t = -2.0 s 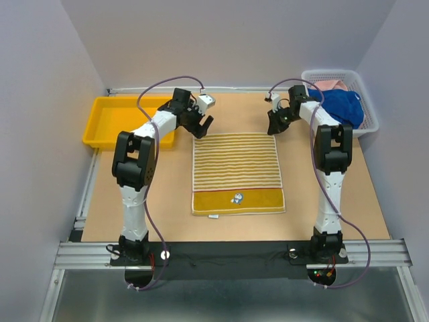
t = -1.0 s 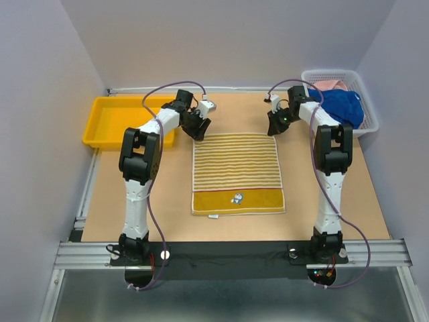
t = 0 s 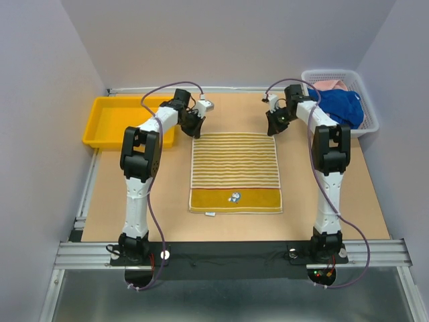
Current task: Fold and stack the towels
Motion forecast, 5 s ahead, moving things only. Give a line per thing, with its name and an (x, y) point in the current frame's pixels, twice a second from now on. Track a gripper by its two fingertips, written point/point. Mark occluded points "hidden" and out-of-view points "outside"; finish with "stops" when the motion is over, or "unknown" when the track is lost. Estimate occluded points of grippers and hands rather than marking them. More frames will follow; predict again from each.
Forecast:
yellow striped towel: (235, 173) (234, 166) (233, 166) (232, 172) (231, 178) (231, 181) (231, 182) (232, 179) (233, 173) stops
robot's left gripper: (199, 137)/(199, 137) (198, 129)/(198, 129) (195, 128)/(195, 128) (190, 143)/(190, 143) (189, 161)/(189, 161) (189, 177)/(189, 177) (189, 184)/(189, 184) (190, 189)/(190, 189) (193, 178)/(193, 178) (191, 165)/(191, 165) (190, 175)/(190, 175)
robot's right gripper: (269, 135)/(269, 135) (271, 128)/(271, 128) (272, 125)/(272, 125) (272, 143)/(272, 143) (275, 158)/(275, 158) (277, 166)/(277, 166) (276, 170)/(276, 170) (274, 176)/(274, 176) (276, 172)/(276, 172) (278, 160)/(278, 160) (278, 168)/(278, 168)

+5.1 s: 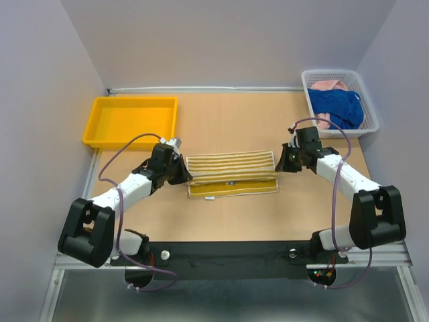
robot's left gripper: (190, 177)/(190, 177) (178, 174)/(195, 172) (194, 185)/(201, 184) (193, 193)/(197, 191) (167, 164)/(186, 157) (151, 165)/(172, 159) (151, 166)/(172, 160) (150, 166)/(171, 160) (156, 172)/(174, 163) (174, 184)/(188, 173) (183, 189)/(195, 177)
robot's right gripper: (278, 169)/(278, 169) (274, 163)/(282, 163) (263, 178)/(267, 178) (275, 182)/(278, 183) (250, 172)/(265, 167) (212, 207)/(219, 190) (210, 207)/(213, 192) (209, 200)/(210, 193) (209, 197)/(209, 196) (207, 197)/(207, 197) (203, 194)/(203, 194)

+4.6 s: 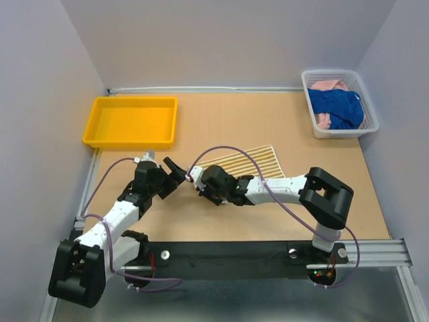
yellow striped towel: (237, 174) (235, 175) (234, 175) (233, 176) (230, 172) (202, 146) (175, 124) (165, 120) (154, 118) (142, 121) (133, 123)
robot's left gripper: (176, 186)/(189, 174) (185, 189)/(196, 176) (192, 189)/(202, 176) (195, 186)/(201, 178) (196, 171)/(196, 171) (168, 128)/(169, 128) (142, 104)/(142, 104) (129, 107)/(130, 107) (118, 106)/(118, 106) (112, 109)/(112, 109) (107, 116)/(111, 115)
robot's right gripper: (206, 197)/(206, 197) (203, 194)/(203, 194) (201, 192)/(202, 192) (200, 192)/(200, 191) (199, 200)/(210, 185) (214, 200)/(229, 182) (221, 206)/(235, 190) stops

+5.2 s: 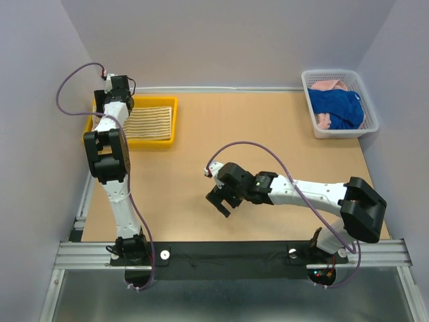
blue towel: (338, 107) (338, 107) (338, 107) (338, 107) (338, 107) (338, 107) (338, 107) (338, 105) (308, 125) (271, 151) (256, 163)
robot's left gripper: (97, 115)/(110, 113) (106, 111)/(118, 109) (142, 117)/(153, 116) (152, 120)/(163, 120) (129, 100)/(150, 97) (145, 140)/(167, 138) (158, 149)/(178, 149) (160, 150)/(180, 150) (160, 147)/(180, 148) (160, 146)/(180, 147) (175, 148)/(194, 151)
robot's right gripper: (219, 209)/(232, 191) (218, 208)/(231, 190) (218, 207)/(231, 189) (218, 206)/(232, 188) (233, 149)/(254, 138) (332, 94)/(352, 105) (343, 103)/(352, 111) (351, 98)/(351, 98) (343, 23)/(343, 23) (275, 111)/(277, 111) (267, 170)/(281, 170)

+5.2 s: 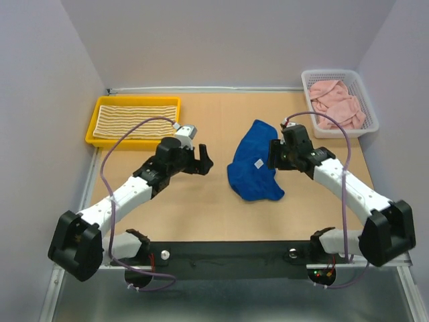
blue towel: (255, 164) (255, 164) (255, 164) (244, 163) (233, 165) stops
robot's left gripper: (194, 159)/(212, 162) (221, 165)/(239, 168) (234, 174)/(239, 175) (223, 169)/(223, 169) (204, 170)/(210, 169) (204, 169)/(219, 168) (231, 175)/(242, 179) (229, 179)/(238, 187) (227, 178)/(232, 183) (224, 170)/(225, 171) (212, 167)/(212, 167)
robot's right gripper: (268, 163)/(281, 163) (267, 168)/(280, 169) (267, 185)/(274, 186) (259, 172)/(259, 172) (221, 218)/(225, 214) (248, 175)/(263, 173) (262, 182)/(277, 184) (264, 183)/(278, 185) (263, 182)/(277, 184) (259, 186)/(272, 189) (248, 188)/(259, 192)

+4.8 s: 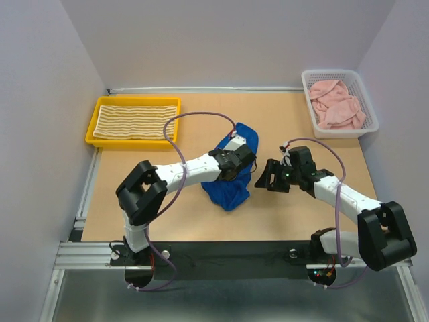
blue towel: (231, 168) (231, 166) (230, 166) (231, 159) (241, 154) (251, 156) (248, 164) (248, 182) (248, 186) (248, 186) (238, 187)
robot's left gripper: (216, 169)/(216, 169) (205, 166)/(205, 166) (196, 177)/(196, 177) (185, 173)/(185, 173) (188, 151)/(188, 151) (190, 181)/(190, 181) (189, 138)/(189, 138) (215, 229)/(220, 232) (229, 176)/(238, 180) (224, 174)/(231, 178) (209, 202)/(215, 203)
robot's right gripper: (254, 185)/(265, 188) (247, 187)/(255, 190) (245, 179)/(251, 182) (255, 171)/(255, 171) (285, 128)/(285, 128) (288, 175)/(288, 175) (287, 137)/(287, 137) (291, 163)/(298, 166) (289, 162)/(294, 164) (284, 167)/(290, 169) (272, 155)/(279, 157)

